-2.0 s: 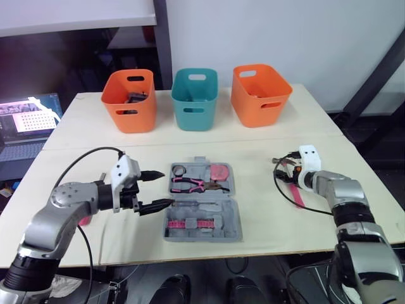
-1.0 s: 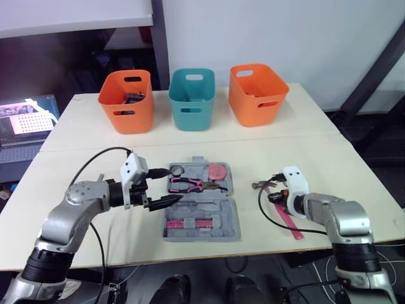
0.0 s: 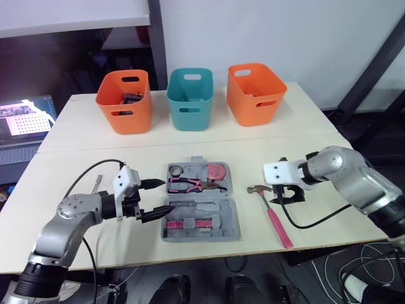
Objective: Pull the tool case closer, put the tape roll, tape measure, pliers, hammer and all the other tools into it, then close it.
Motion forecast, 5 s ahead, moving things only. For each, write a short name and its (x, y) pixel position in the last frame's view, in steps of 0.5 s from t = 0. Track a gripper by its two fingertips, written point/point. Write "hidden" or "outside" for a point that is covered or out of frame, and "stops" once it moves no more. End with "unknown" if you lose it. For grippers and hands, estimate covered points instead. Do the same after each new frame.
pink-handled claw hammer: (272, 215) (270, 212) (268, 209) (269, 211) (281, 203) (278, 201) (277, 203) (277, 203) (279, 203) (281, 182) (253, 193)
pink-handled screwdriver: (89, 201) (89, 201) (89, 201) (93, 199) (94, 198) (95, 198) (98, 197) (99, 197) (100, 196) (98, 197) (102, 194)
grey plastic tool case: (200, 202) (200, 202) (200, 202) (202, 202) (203, 201) (204, 201) (206, 202) stops
left gripper: (166, 182)/(176, 206) (165, 183)/(176, 207) (164, 183)/(176, 207) (170, 179)/(182, 204) (180, 173)/(190, 199) (178, 178)/(188, 203) (176, 178)/(184, 203) (175, 180)/(183, 206) (174, 182)/(182, 207) (171, 182)/(179, 208) (161, 188)/(171, 213)
right gripper: (277, 197)/(269, 201) (277, 195)/(269, 196) (277, 192)/(269, 191) (277, 204)/(273, 207) (288, 208)/(282, 211) (271, 198)/(262, 201) (275, 202)/(265, 204) (282, 206)/(270, 209) (289, 209)/(281, 212) (288, 187)/(282, 191) (263, 195)/(259, 199)

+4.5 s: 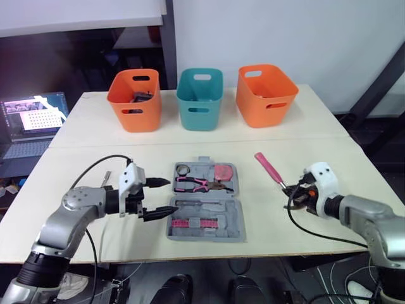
pink-handled claw hammer: (281, 182) (253, 193) (226, 204) (215, 212) (210, 212) (209, 213) (208, 214) (207, 215) stops
pink-handled screwdriver: (98, 197) (102, 194) (106, 192) (107, 191) (105, 192) (104, 193) (102, 195) (101, 196) stops
left gripper: (171, 182)/(179, 208) (161, 188)/(171, 213) (151, 193)/(162, 218) (147, 195)/(159, 220) (147, 194)/(159, 219) (149, 193)/(161, 218) (152, 193)/(163, 219) (156, 194)/(165, 221) (156, 196)/(165, 224) (144, 191)/(155, 215) (76, 195)/(95, 209)
right gripper: (288, 187)/(282, 191) (263, 195)/(259, 199) (238, 202)/(236, 208) (228, 209)/(226, 215) (224, 208)/(222, 215) (223, 207)/(221, 219) (215, 207)/(214, 215) (208, 208)/(207, 212) (205, 210)/(204, 213) (222, 181)/(214, 195) (287, 188)/(272, 203)

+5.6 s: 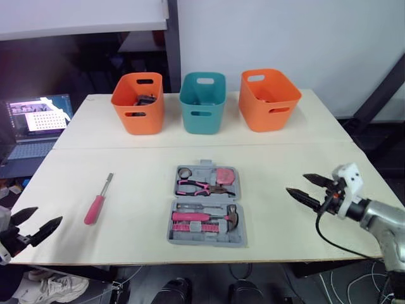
pink-handled screwdriver: (99, 199) (99, 198) (102, 195) (100, 197) (102, 194) (105, 189) (121, 177) (153, 192) (166, 215) (185, 225) (198, 230)
left gripper: (39, 207)/(63, 217) (54, 208)/(82, 213) (63, 200)/(89, 200) (99, 189)/(111, 187) (98, 194)/(110, 196) (99, 194)/(109, 197) (116, 184)/(124, 188) (147, 189)/(152, 196) (159, 210)/(162, 219) (179, 220)/(181, 229) (192, 226)/(193, 235)
right gripper: (302, 175)/(285, 188) (230, 159)/(229, 187) (220, 163)/(219, 191) (230, 158)/(225, 186) (238, 156)/(231, 182) (239, 153)/(232, 179) (243, 156)/(235, 182) (252, 178)/(243, 205) (259, 202)/(248, 231) (261, 218)/(251, 248) (264, 223)/(254, 254)

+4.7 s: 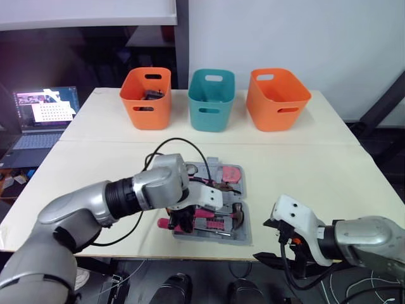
pink-handled screwdriver: (193, 229) (201, 231) (208, 233) (211, 233) stops
left gripper: (187, 224)/(189, 232) (195, 227)/(196, 236) (202, 228)/(202, 237) (205, 228)/(205, 237) (205, 217)/(205, 232) (205, 203)/(205, 225) (207, 208)/(206, 225) (209, 217)/(208, 227) (212, 223)/(211, 226) (216, 218)/(215, 221) (205, 207)/(204, 211)
right gripper: (263, 224)/(252, 255) (265, 223)/(254, 253) (268, 221)/(257, 252) (269, 217)/(258, 247) (268, 214)/(257, 242) (267, 210)/(256, 238) (266, 207)/(256, 236) (266, 205)/(256, 235) (265, 204)/(256, 234) (267, 204)/(257, 233) (269, 202)/(258, 230)

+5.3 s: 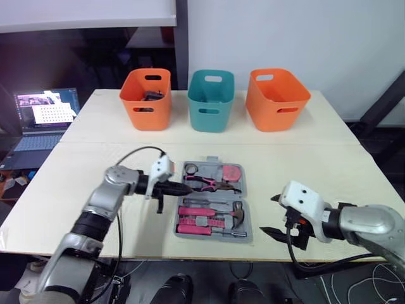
pink-handled claw hammer: (212, 213) (211, 212) (212, 212) (212, 212) (209, 213) (208, 220) (207, 232) (209, 231) (210, 229) stops
pink-handled screwdriver: (211, 232) (210, 231) (211, 231) (211, 231) (209, 232) (208, 239) (208, 254) (209, 253) (210, 250) stops
grey plastic tool case: (213, 201) (212, 201) (213, 201) (213, 201) (210, 202) (209, 207) (208, 219) (209, 218) (210, 215) stops
left gripper: (194, 189)/(193, 191) (180, 191)/(179, 194) (181, 191)/(180, 194) (185, 191)/(184, 193) (183, 193)/(182, 194) (180, 198)/(180, 200) (178, 211)/(177, 213) (179, 210)/(179, 212) (181, 207)/(181, 209) (183, 205)/(183, 207) (176, 211)/(176, 214)
right gripper: (270, 199)/(259, 228) (265, 202)/(261, 212) (249, 198)/(248, 200) (240, 195)/(238, 197) (237, 196)/(236, 198) (236, 201)/(235, 203) (236, 211)/(234, 213) (237, 210)/(236, 212) (238, 208)/(237, 210) (240, 207)/(239, 209) (253, 196)/(249, 203)

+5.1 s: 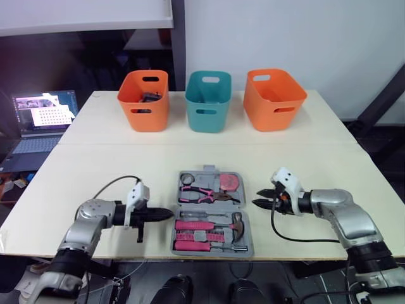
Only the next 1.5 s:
left gripper: (174, 213)/(174, 215) (193, 229)/(193, 231) stops
right gripper: (256, 193)/(251, 201) (239, 182)/(232, 189) (223, 174)/(226, 178) (225, 167)/(227, 172)

